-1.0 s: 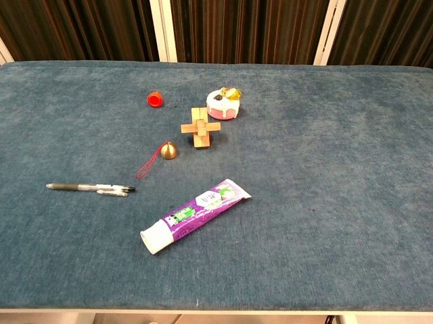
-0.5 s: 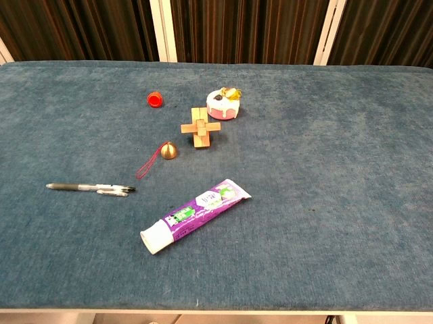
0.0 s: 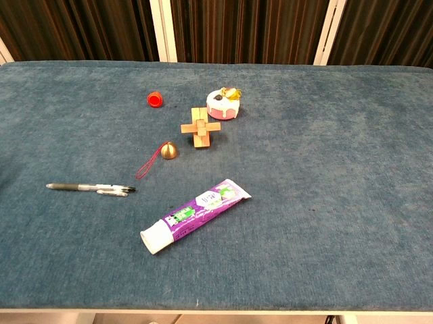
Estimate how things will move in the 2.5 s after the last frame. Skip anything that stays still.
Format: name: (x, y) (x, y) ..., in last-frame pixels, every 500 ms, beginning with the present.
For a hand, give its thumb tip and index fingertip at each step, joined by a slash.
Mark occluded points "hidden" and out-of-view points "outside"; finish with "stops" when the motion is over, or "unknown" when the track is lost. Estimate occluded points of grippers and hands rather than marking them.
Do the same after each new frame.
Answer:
five-fingered robot hand: outside (11, 166)/(35, 121) (47, 178)/(60, 153) (55, 185)/(65, 160) (76, 196)/(83, 178) (85, 192)/(87, 182)

